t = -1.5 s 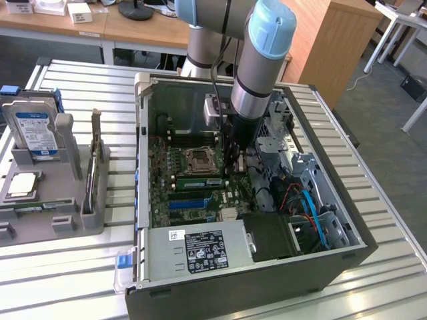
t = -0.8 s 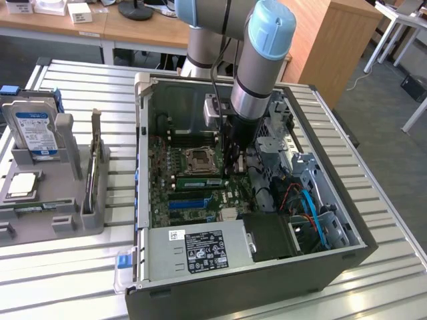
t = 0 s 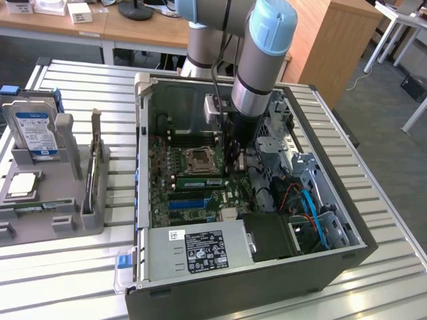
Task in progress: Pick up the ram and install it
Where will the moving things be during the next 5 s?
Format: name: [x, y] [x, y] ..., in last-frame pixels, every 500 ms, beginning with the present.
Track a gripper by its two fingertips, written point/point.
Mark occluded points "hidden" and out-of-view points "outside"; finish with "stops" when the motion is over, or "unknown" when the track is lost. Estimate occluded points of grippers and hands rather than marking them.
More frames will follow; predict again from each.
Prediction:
black robot gripper: [226, 177]/[225, 174] [225, 175]/[225, 173] [224, 174]/[224, 172] [224, 173]/[223, 170] [221, 172]/[221, 169] [213, 172]/[213, 170] [205, 172]/[205, 170] [198, 173]/[198, 170] stops

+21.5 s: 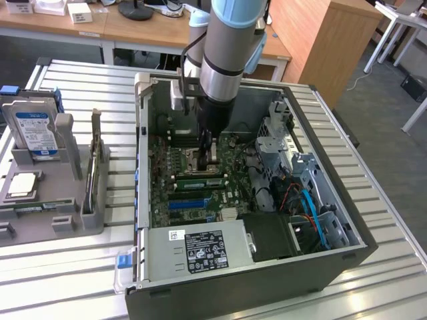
black robot gripper: [202, 171]/[202, 168] [204, 170]/[204, 168] [206, 170]/[206, 167] [209, 169]/[209, 167] stops

